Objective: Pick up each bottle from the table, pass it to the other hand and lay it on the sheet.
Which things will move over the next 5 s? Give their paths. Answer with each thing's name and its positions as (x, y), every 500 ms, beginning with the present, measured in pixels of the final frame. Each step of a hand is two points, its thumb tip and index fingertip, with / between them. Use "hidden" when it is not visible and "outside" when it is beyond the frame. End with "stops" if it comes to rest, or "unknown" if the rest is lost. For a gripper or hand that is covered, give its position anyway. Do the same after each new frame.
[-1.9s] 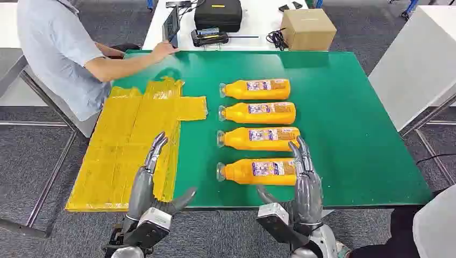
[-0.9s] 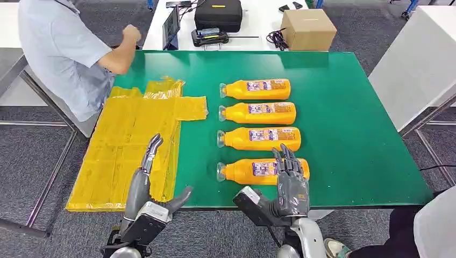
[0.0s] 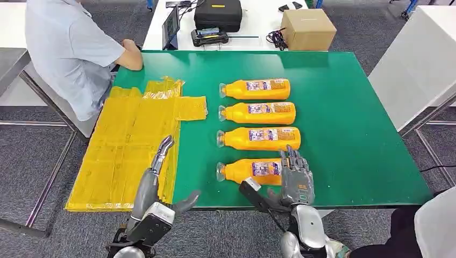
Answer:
orange detergent bottle: (265, 172) (265, 172) (265, 172) (265, 171) (265, 170) (265, 170) (266, 169) (267, 168) (261, 163) (255, 166) (235, 160)
left robot hand: (199, 192)/(171, 136) (198, 190)/(168, 134) (198, 188)/(166, 132) (199, 188)/(168, 131) (202, 187)/(173, 131) (204, 188)/(175, 131) (204, 188)/(176, 131) (206, 189)/(179, 132) (202, 185)/(174, 133) (200, 183)/(175, 141) (204, 184)/(184, 149)
right robot hand: (269, 190)/(282, 152) (273, 190)/(286, 152) (276, 191)/(289, 153) (271, 189)/(285, 151) (264, 186)/(275, 148) (261, 185)/(271, 147) (264, 183)/(271, 152) (267, 182)/(272, 154) (267, 179)/(272, 153) (263, 182)/(265, 157) (244, 179)/(245, 148)

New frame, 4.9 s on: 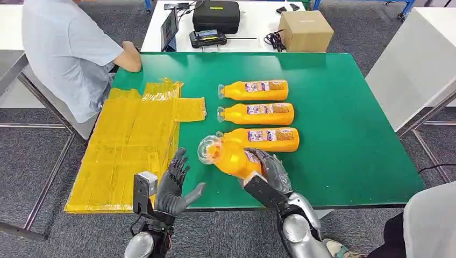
orange detergent bottle: (237, 160) (224, 156) (215, 153) (205, 152) (197, 154) (193, 154) (190, 151) (188, 149) (184, 149) (164, 153) (153, 158)
left robot hand: (204, 184)/(183, 149) (209, 182)/(191, 146) (214, 180)/(194, 147) (216, 179)/(192, 148) (210, 178)/(184, 148) (207, 175)/(180, 145) (206, 167)/(178, 139) (206, 160)/(177, 133) (190, 161)/(176, 130) (169, 167)/(169, 135) (163, 172)/(166, 144)
right robot hand: (246, 180)/(247, 149) (235, 177)/(235, 145) (228, 172)/(227, 142) (219, 170)/(219, 141) (212, 173)/(212, 143) (209, 174)/(211, 144) (209, 176)/(217, 143) (209, 177)/(222, 142) (223, 182)/(242, 142) (237, 186)/(258, 143) (238, 185)/(260, 142)
human hand on the right: outside outside outside outside outside outside outside outside outside (413, 121)/(404, 110) (402, 120)/(393, 111)

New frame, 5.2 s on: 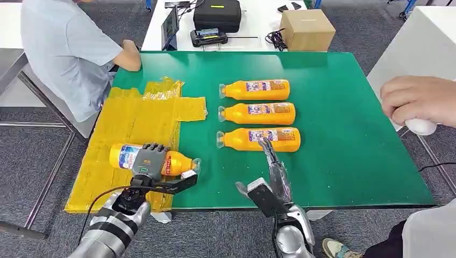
orange detergent bottle: (153, 160) (158, 149) (160, 145) (161, 148) (161, 148) (161, 148) (160, 149) (158, 150) (147, 97) (144, 85) (143, 85)
orange detergent bottle: (260, 139) (260, 139) (260, 139) (260, 139) (260, 139) (261, 139) (265, 161) (266, 167) stops
left robot hand: (162, 174)/(168, 148) (168, 165)/(172, 139) (170, 161)/(174, 135) (181, 172)/(188, 144) (201, 178)/(208, 140) (221, 179)/(207, 130) (204, 166)/(161, 117) (187, 172)/(147, 121) (183, 174)/(146, 124) (188, 174)/(153, 123) (194, 173)/(162, 122)
right robot hand: (237, 184)/(259, 140) (236, 184)/(258, 141) (236, 184)/(257, 143) (236, 186)/(258, 145) (238, 184)/(263, 144) (253, 183)/(277, 139) (252, 183)/(274, 137) (269, 191)/(280, 149) (276, 188)/(281, 147) (274, 185)/(279, 145) (271, 183)/(278, 145)
human hand on the left: outside outside outside outside (177, 33)/(182, 40) (218, 113)/(221, 123) (230, 154)/(233, 167) (186, 148)/(193, 160) (167, 90)/(164, 101) outside outside
human hand on the right: (395, 120)/(385, 111) (394, 122)/(383, 115) (428, 120)/(417, 111) outside outside outside outside outside outside outside outside

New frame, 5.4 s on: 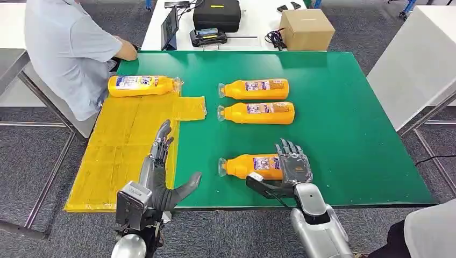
orange detergent bottle: (266, 167) (266, 165) (267, 160) (267, 156) (260, 155) (240, 156) (222, 155) (215, 152) (212, 148) (211, 144) (206, 146)
left robot hand: (199, 173)/(169, 120) (202, 173)/(171, 121) (207, 175)/(178, 123) (208, 174)/(180, 123) (202, 171)/(177, 128) (200, 172)/(178, 140) (206, 174)/(185, 145) (211, 168)/(189, 143) (216, 164)/(192, 140) (216, 161)/(191, 138) (213, 157)/(188, 137)
right robot hand: (268, 181)/(276, 144) (267, 178)/(276, 142) (270, 174)/(278, 144) (274, 171)/(280, 145) (271, 172)/(274, 146) (254, 176)/(254, 148) (237, 175)/(237, 147) (231, 173)/(233, 146) (228, 168)/(230, 143) (226, 165)/(228, 140) (222, 166)/(224, 141)

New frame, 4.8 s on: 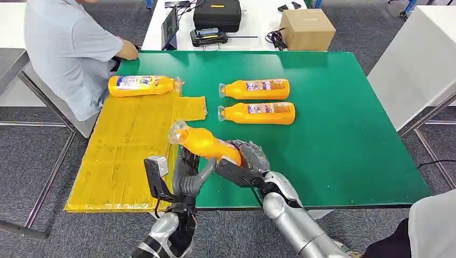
orange detergent bottle: (208, 145) (203, 147) (201, 145) (199, 143) (199, 142) (205, 147) (209, 153) (197, 150) (181, 148) (164, 148) (157, 147)
left robot hand: (214, 159)/(189, 138) (212, 155)/(186, 135) (210, 153)/(185, 134) (208, 152)/(184, 133) (209, 151)/(185, 132) (215, 159)/(193, 133) (216, 170)/(203, 134) (205, 171)/(200, 133) (192, 169)/(191, 134) (179, 166)/(180, 136) (174, 164)/(178, 136)
right robot hand: (224, 166)/(226, 141) (219, 167)/(222, 141) (218, 165)/(220, 139) (217, 164)/(219, 138) (217, 164)/(218, 133) (223, 169)/(228, 131) (235, 177)/(245, 137) (239, 179)/(251, 137) stops

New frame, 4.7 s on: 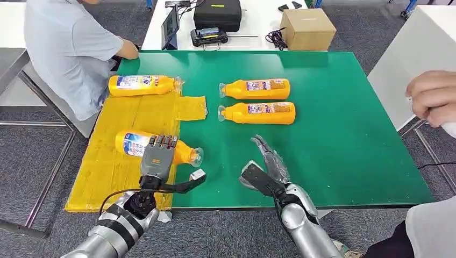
orange detergent bottle: (157, 148) (157, 146) (158, 143) (159, 138) (159, 138) (159, 138) (156, 135) (151, 129) (146, 123) (141, 110) (138, 105)
orange detergent bottle: (258, 113) (258, 113) (258, 113) (258, 113) (259, 114) (259, 114) (261, 123) (264, 139) (267, 154) stops
left robot hand: (173, 165)/(176, 137) (174, 163)/(179, 135) (178, 158)/(185, 130) (187, 158)/(190, 126) (198, 171)/(185, 130) (209, 183)/(179, 134) (209, 187)/(174, 135) (202, 186)/(168, 135) (195, 184)/(162, 135) (201, 182)/(170, 136) (214, 185)/(185, 139)
right robot hand: (241, 179)/(252, 138) (237, 177)/(248, 136) (235, 176)/(246, 135) (240, 177)/(252, 137) (253, 181)/(270, 141) (266, 184)/(288, 146) (273, 183)/(296, 144) (278, 179)/(295, 139) (282, 175)/(295, 134) (280, 170)/(289, 135) (277, 162)/(287, 132)
human hand on the left: outside outside outside outside outside (237, 105)/(232, 118) (221, 107)/(218, 119) (195, 110)/(196, 122) (168, 113)/(174, 124) (150, 65)/(155, 70) outside
human hand on the right: (430, 120)/(417, 113) (435, 111)/(423, 102) (438, 105)/(427, 96) outside outside outside outside outside outside outside outside

